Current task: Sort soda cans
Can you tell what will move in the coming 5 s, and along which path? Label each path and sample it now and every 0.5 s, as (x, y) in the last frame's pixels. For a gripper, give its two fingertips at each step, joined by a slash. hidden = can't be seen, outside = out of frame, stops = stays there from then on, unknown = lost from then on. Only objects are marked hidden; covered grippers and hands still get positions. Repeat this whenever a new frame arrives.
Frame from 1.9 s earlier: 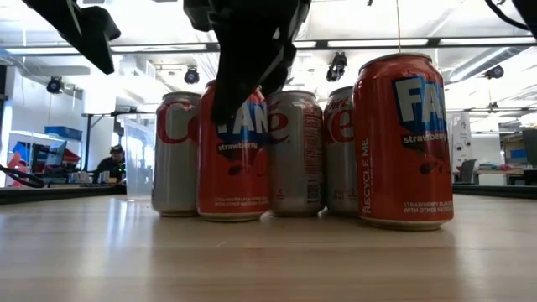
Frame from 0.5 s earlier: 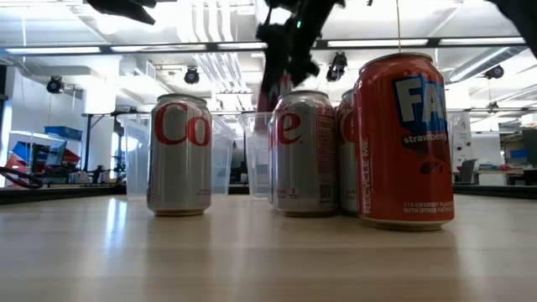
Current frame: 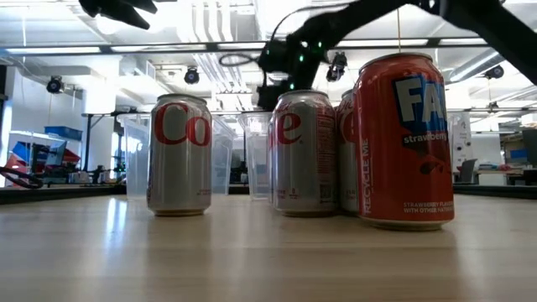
red strawberry Fanta can: (282, 144) (281, 160) (280, 163) (279, 164) (279, 164) (279, 164) hidden hidden hidden hidden hidden
red strawberry Fanta can: hidden hidden hidden hidden hidden hidden hidden hidden (249, 52) (281, 88) hidden
robot's left gripper: (150, 25)/(156, 13) (150, 27)/(158, 14) (150, 27)/(158, 14) (149, 27)/(157, 9) (152, 23)/(156, 4) (158, 16)/outside (158, 18)/outside (159, 24)/(159, 0) stops
robot's right gripper: (270, 142)/(282, 142) (267, 157)/(281, 156) (264, 156)/(282, 156) (257, 101)/(275, 107) (261, 69)/(303, 84) (272, 114)/(316, 118) (271, 149)/(313, 151) (268, 146)/(303, 149) (229, 16)/(261, 38) (275, 72)/(300, 78) (268, 128)/(293, 133)

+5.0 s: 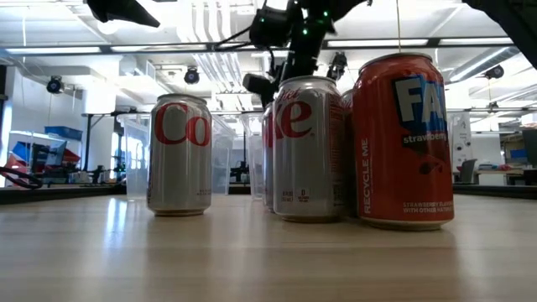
robot's left gripper: (159, 23)/outside (161, 21)/outside (162, 20)/outside (162, 21)/outside (161, 20)/outside (161, 20)/outside (162, 20)/outside (161, 19)/outside (165, 13)/outside (169, 5)/outside (169, 6)/outside
robot's right gripper: (268, 128)/(293, 133) (267, 140)/(291, 144) (264, 145)/(288, 148) (260, 143)/(286, 147) (266, 81)/(283, 88) (238, 111)/(255, 118) (228, 106)/(244, 116) (230, 52)/(248, 70) (329, 49)/(350, 64) (332, 112)/(356, 120) (331, 141)/(355, 146)

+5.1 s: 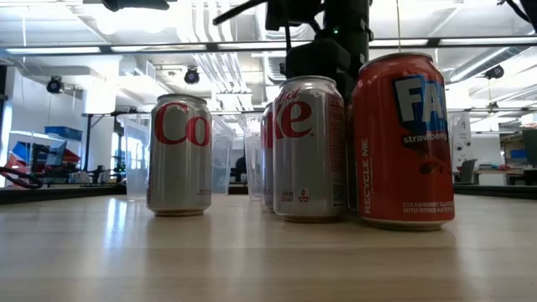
red strawberry Fanta can: hidden hidden (313, 46) (307, 74) hidden hidden (271, 163) stops
robot's right gripper: (331, 143)/(354, 147) (340, 108)/(357, 116) outside/(314, 15) (295, 86)/(315, 88) (293, 114)/(313, 113) (289, 148)/(308, 144) (285, 157)/(307, 153) (269, 104)/(292, 108) (262, 112)/(296, 118) (262, 128)/(293, 133) (262, 141)/(287, 144)

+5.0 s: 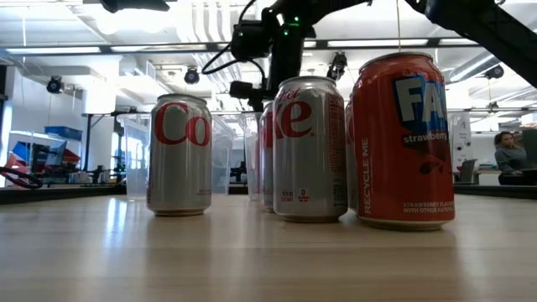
red strawberry Fanta can: (403, 142) (403, 142) (403, 142) (403, 142) (403, 142) (403, 142) (437, 157) (471, 173) (492, 182) (492, 182) (509, 182)
silver Diet Coke can: (381, 152) (381, 152) (381, 152) (381, 152) (381, 152) (381, 152) (381, 152) (381, 152) (378, 152) (370, 152) (369, 163)
robot's left gripper: (169, 7)/outside (169, 7)/outside (169, 8)/outside (169, 8)/outside (170, 5)/outside outside outside outside outside outside outside
robot's right gripper: (262, 141)/(287, 144) (263, 146)/(277, 148) (267, 135)/(283, 138) (267, 56)/(292, 68) (317, 25)/(356, 41) (366, 16)/(435, 35) (363, 83)/(436, 97) (367, 88)/(436, 101) outside/(453, 102) outside/(458, 171) outside/(471, 191)

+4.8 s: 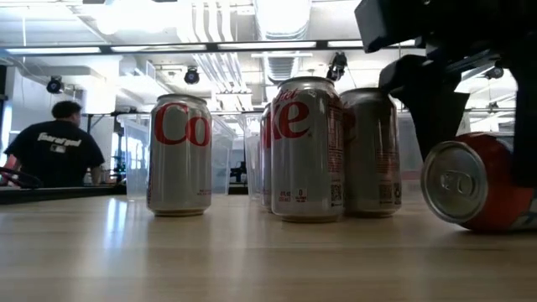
red strawberry Fanta can: (490, 183) (535, 180) (535, 179) (535, 166) (535, 155) hidden hidden hidden hidden hidden hidden
silver Diet Coke can: (367, 153) (372, 180) (379, 181) (389, 181) (397, 180) stops
robot's right gripper: outside/(448, 192) outside/(467, 156) outside outside (468, 157)/(525, 176) outside outside outside outside outside outside

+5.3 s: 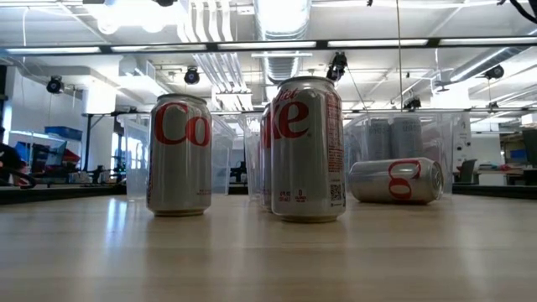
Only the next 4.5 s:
red strawberry Fanta can: hidden hidden hidden hidden hidden (225, 0) (225, 0) (233, 3) (244, 8) (270, 22)
robot's left gripper: outside outside outside outside outside outside outside outside outside (273, 30)/(278, 12)
robot's right gripper: outside outside outside outside outside outside/(223, 5) outside/(220, 17) outside/(220, 18) outside/(267, 7) outside

